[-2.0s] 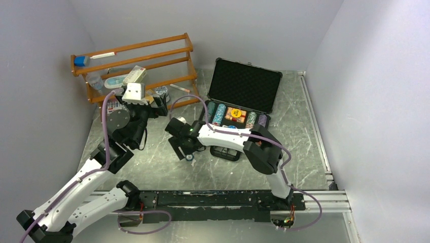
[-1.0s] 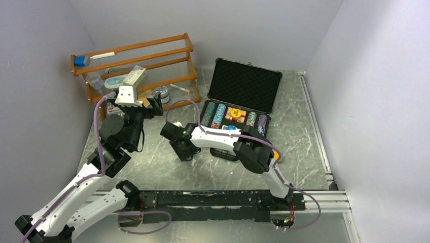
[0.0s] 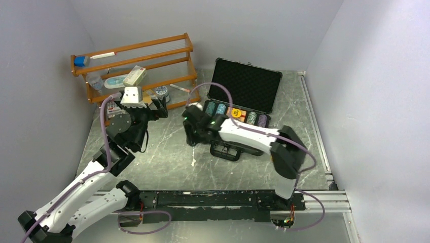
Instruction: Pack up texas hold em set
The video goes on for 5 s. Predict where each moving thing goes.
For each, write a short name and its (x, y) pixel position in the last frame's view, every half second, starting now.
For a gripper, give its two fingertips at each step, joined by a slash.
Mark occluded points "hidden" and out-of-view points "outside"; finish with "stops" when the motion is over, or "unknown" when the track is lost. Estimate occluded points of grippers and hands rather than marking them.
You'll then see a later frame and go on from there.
robot's left gripper: (141, 95)/(164, 95) (181, 107)/(198, 111) (207, 130)/(215, 132) (214, 124)/(218, 126) (217, 123)/(217, 124) (213, 125)/(213, 126) (212, 138)/(212, 139) (210, 136)/(210, 137) (211, 132)/(211, 133) (210, 131)/(211, 135) (210, 119)/(212, 127)
robot's right gripper: (189, 141)/(196, 139) (216, 120)/(222, 123) (218, 117)/(224, 121) (216, 117)/(221, 121) (215, 116)/(221, 120) (233, 97)/(244, 105) (249, 111)/(259, 120) (251, 112)/(260, 121) (251, 113)/(259, 121) (250, 113)/(259, 122) (253, 113)/(262, 121)

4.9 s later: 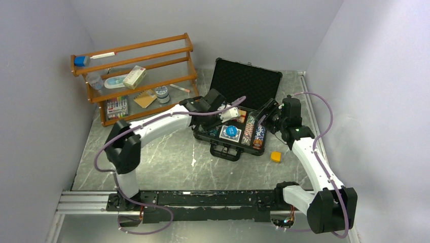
black poker set case: (237, 109) (237, 109) (237, 109) (237, 109) (237, 109) (237, 109) (233, 114) (231, 123) (230, 127) stops
robot's left gripper: (210, 121)/(212, 128) (196, 110)/(205, 121) (183, 105)/(198, 118) (182, 105)/(197, 118) (183, 106)/(198, 119) (183, 106)/(198, 119) (185, 107)/(200, 119) (188, 104)/(204, 115) (193, 106)/(211, 113) (192, 119)/(206, 120) (196, 121)/(203, 121)
robot's right gripper: (252, 113)/(261, 122) (263, 99)/(275, 107) (276, 82)/(285, 88) (277, 85)/(282, 87) (278, 84)/(281, 84) (280, 84)/(280, 84) (276, 105)/(276, 105) (262, 125)/(268, 127) (245, 130)/(255, 133) (218, 155)/(231, 156) (207, 162)/(221, 162)

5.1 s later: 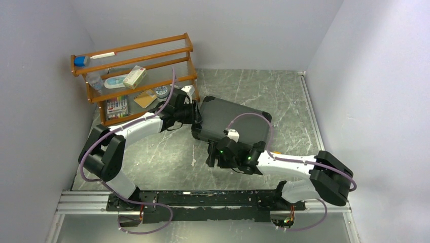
robot's right gripper: (207, 161)/(221, 162) (208, 159)/(223, 159) (209, 152)/(223, 154) (211, 146)/(225, 148) (213, 142)/(227, 145) (218, 142)/(226, 143) (222, 152)/(225, 152) (224, 150)/(225, 150) (225, 151)/(225, 151) (225, 150)/(225, 150) (226, 144)/(226, 144)

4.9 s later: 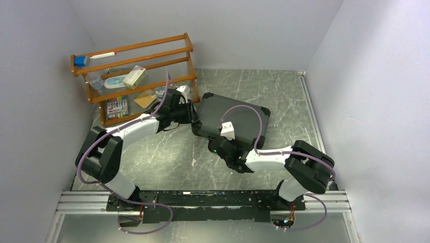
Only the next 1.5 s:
robot's left gripper: (195, 120)/(200, 120) (192, 121)/(200, 121) (158, 100)/(174, 100) (108, 106)/(131, 103)
robot's right gripper: (225, 145)/(225, 145) (219, 135)/(222, 135) (243, 116)/(265, 122) (283, 114)/(304, 124)

